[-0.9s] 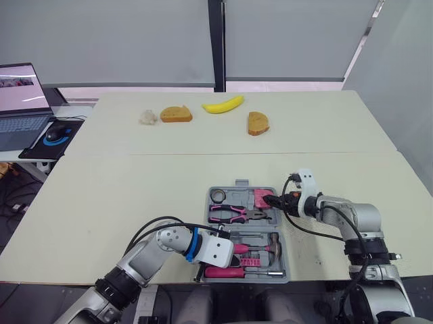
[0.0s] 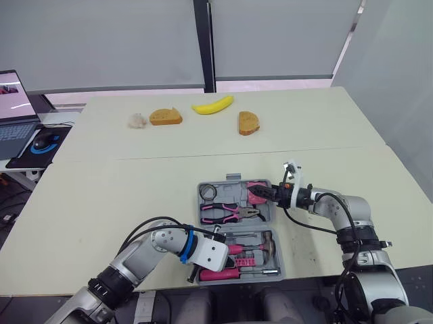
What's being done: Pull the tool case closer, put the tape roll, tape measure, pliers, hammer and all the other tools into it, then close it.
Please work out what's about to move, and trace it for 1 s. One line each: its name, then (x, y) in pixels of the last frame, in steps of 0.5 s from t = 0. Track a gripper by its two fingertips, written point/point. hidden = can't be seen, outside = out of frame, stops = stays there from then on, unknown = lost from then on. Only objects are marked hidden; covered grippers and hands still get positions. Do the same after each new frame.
pink tape measure: (257, 193) (262, 194) (265, 204)
black tape roll: (208, 192) (208, 195) (206, 203)
left gripper: (234, 265)/(234, 263) (235, 265)/(235, 262) (201, 248)/(202, 246)
right gripper: (248, 190)/(248, 188) (249, 203)/(261, 181) (252, 215)/(261, 187)

